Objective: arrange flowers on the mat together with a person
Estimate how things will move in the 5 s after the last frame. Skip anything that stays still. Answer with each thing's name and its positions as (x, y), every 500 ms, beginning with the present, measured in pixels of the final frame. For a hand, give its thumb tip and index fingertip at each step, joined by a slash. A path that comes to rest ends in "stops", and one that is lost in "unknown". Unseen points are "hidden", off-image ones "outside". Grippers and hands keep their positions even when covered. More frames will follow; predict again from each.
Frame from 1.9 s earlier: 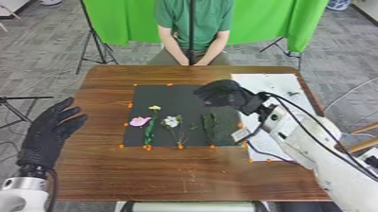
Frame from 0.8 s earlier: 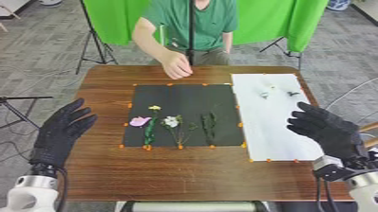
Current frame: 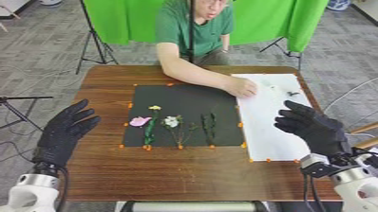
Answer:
light blue flower: (257, 93) (227, 105) (196, 117) (184, 122) stops
dark gray flower: (293, 94) (293, 94) (293, 94) (293, 94) hidden hidden (293, 94) (293, 94) (283, 92) (259, 88) (236, 86)
left black-gloved robot hand: (100, 118)/(87, 101) (99, 118)/(86, 100) (97, 118)/(84, 100) (94, 118)/(81, 100) (93, 118)/(80, 100) (91, 119)/(78, 101) (91, 118)/(78, 100) (92, 118)/(79, 100) stops
right black-gloved robot hand: (275, 125)/(285, 102) (274, 123)/(284, 100) (273, 120)/(283, 98) (269, 117)/(279, 95) (273, 109)/(278, 89) (286, 98)/(286, 84) (293, 104)/(297, 84) (287, 102)/(291, 85) (280, 97)/(284, 83) (261, 94)/(261, 81) (241, 92)/(238, 80)
human hand on the left: (256, 91)/(254, 95) (218, 83)/(214, 89) (180, 76)/(174, 83) (158, 43)/(154, 49) (188, 60)/(186, 65) stops
human hand on the right: (222, 51)/(224, 55) (222, 52)/(224, 56) (222, 52)/(224, 56) (224, 54)/(227, 58) (226, 59)/(231, 65) (208, 58)/(209, 65) stops

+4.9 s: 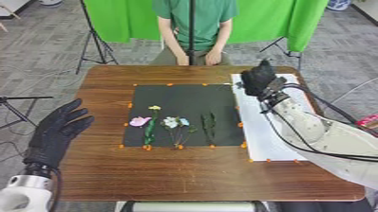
dark gray flower: (240, 85) (217, 91) (210, 100) (209, 105) (209, 105) (209, 105) hidden (209, 105) stops
small white flower with yellow centre: hidden (272, 87) (272, 87) (272, 87) (272, 87) (272, 87) (272, 87) (272, 87) (260, 96) (239, 111) (222, 124)
right black-gloved robot hand: (246, 91)/(243, 79) (222, 96)/(217, 84) (214, 102)/(209, 92) (213, 105)/(208, 96) (211, 109)/(204, 99) (210, 113)/(199, 102) (206, 114)/(198, 97) (261, 121)/(268, 97) (280, 123)/(293, 98) (275, 123)/(287, 99) (271, 123)/(282, 99)
human hand on the left: (188, 60)/(187, 65) (188, 60)/(187, 65) (188, 60)/(187, 65) (188, 60)/(187, 65) (193, 59)/(191, 65) (198, 59)/(196, 63) (217, 51)/(214, 57) (256, 70)/(261, 70) (259, 89)/(266, 87) (238, 108)/(243, 108) (219, 117)/(223, 118)

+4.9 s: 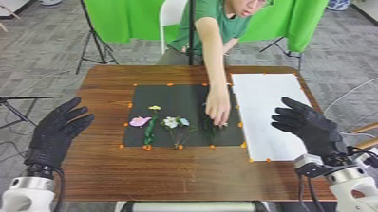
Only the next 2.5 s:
right black-gloved robot hand: (271, 124)/(282, 99) (269, 122)/(280, 98) (266, 121)/(277, 96) (263, 121)/(274, 97) stops
human hand on the left: (220, 123)/(225, 124) (212, 93)/(216, 96) (204, 63)/(207, 69) (201, 58)/(202, 64) stops

